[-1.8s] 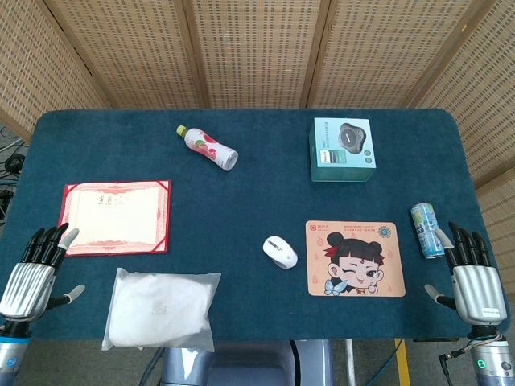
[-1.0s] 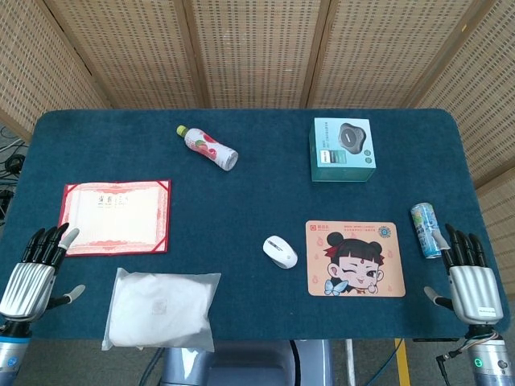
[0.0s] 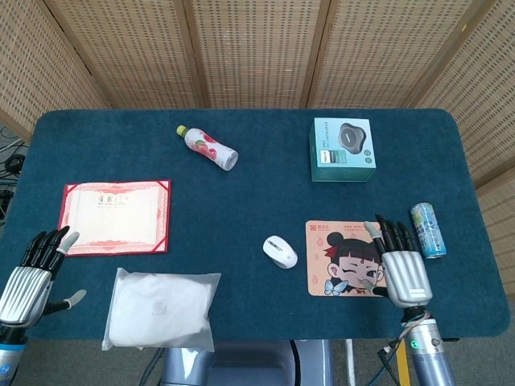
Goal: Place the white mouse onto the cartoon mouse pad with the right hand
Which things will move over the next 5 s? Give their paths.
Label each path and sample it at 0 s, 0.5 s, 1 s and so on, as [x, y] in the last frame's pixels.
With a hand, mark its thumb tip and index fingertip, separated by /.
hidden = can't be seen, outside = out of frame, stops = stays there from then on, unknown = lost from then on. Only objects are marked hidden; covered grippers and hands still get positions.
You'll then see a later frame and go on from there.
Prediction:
right robot hand: [361, 281]/[365, 224] [311, 281]/[315, 227] [298, 274]/[307, 224] [282, 277]/[293, 228] [277, 276]/[288, 226] [273, 274]/[283, 225] [273, 271]/[282, 226] [276, 266]/[282, 230] [278, 264]/[286, 231] [281, 264]/[288, 235] [283, 264]/[289, 237]

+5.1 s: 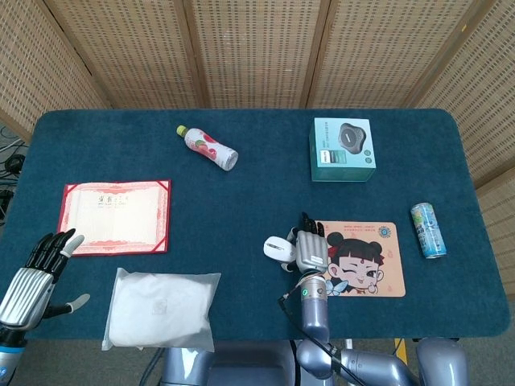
white computer mouse: [281, 249] [282, 245] [299, 238] [318, 236] [330, 234] [338, 231] [350, 232] [359, 235] [360, 237] [361, 244] [361, 249]
right robot hand: [283, 264]/[289, 237] [285, 261]/[291, 234] [298, 252]/[307, 227] [313, 248]/[323, 223] [323, 244]/[334, 220] [328, 240]/[342, 219] [339, 240]/[356, 221] [349, 244]/[366, 224] [350, 246]/[368, 227] [351, 253]/[369, 235] [355, 266]/[373, 239]

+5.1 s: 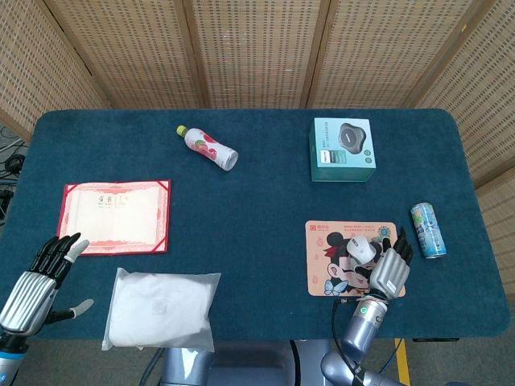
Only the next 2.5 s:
right robot hand: [356, 269]/[373, 240] [352, 268]/[375, 232] [352, 257]/[370, 221] [371, 266]/[377, 228] [395, 274]/[398, 227] [417, 282]/[422, 229]

